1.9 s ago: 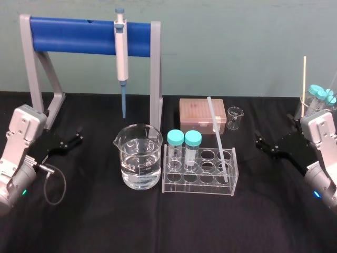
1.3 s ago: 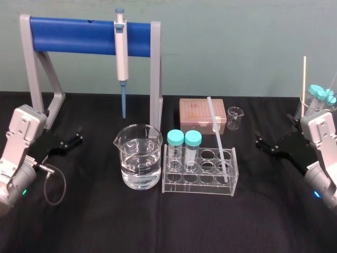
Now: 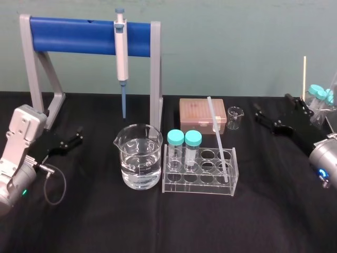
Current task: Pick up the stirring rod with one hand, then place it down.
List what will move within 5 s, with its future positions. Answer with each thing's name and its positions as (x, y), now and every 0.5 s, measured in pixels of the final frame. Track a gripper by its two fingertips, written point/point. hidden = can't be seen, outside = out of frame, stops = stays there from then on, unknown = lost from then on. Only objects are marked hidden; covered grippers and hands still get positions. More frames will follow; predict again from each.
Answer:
translucent white stirring rod: (218, 140) (218, 140) (218, 140) (218, 140) (218, 140) (218, 140) (219, 139) (221, 139) (222, 136) (223, 122) (232, 95)
robot's right gripper: (253, 105)/(282, 97) (221, 110)/(246, 100) (207, 118)/(231, 106) (200, 120)/(224, 108) (197, 123)/(221, 112) (196, 123)/(219, 112) (202, 120)/(215, 114) (209, 118)/(211, 117) (209, 116)/(211, 115) (209, 105)/(211, 104) (219, 70)/(222, 68)

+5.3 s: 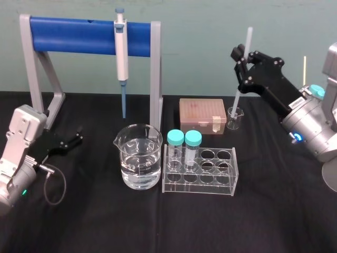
translucent white stirring rod: (242, 73) (248, 71) (246, 73) (245, 75) (245, 75) (246, 75) (246, 75) (246, 76) (244, 80) (236, 95) (230, 111)
robot's right gripper: (233, 48)/(235, 47) (238, 47)/(241, 45) (236, 49)/(239, 48) (236, 51)/(238, 49) (236, 51)/(239, 50) (236, 51)/(239, 50) (236, 51)/(239, 49) (236, 52)/(239, 50) (236, 52)/(239, 51) (225, 72)/(227, 71) (218, 89)/(220, 87)

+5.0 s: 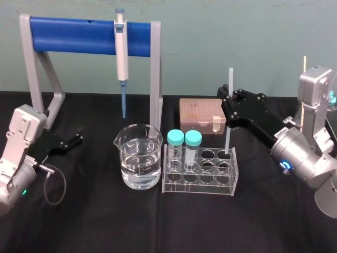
translucent white stirring rod: (230, 111) (227, 114) (226, 120) (224, 124) (222, 128) (221, 133) (221, 136) (219, 137) (216, 140) stops
robot's right gripper: (218, 89)/(220, 87) (216, 93)/(218, 91) (215, 99)/(217, 97) (210, 103)/(213, 102) (208, 107)/(211, 106) (208, 111)/(210, 110) (208, 115)/(210, 114) (207, 115)/(211, 112) (199, 117)/(216, 108) (196, 116)/(222, 103) (236, 77)/(266, 69)

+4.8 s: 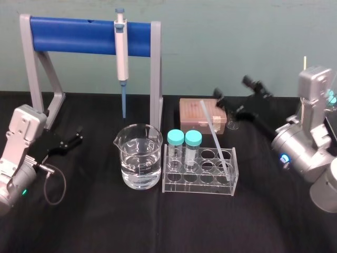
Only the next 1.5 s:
robot's right gripper: (213, 89)/(241, 78) (253, 91)/(284, 86) (255, 96)/(285, 91) (255, 95)/(285, 90)

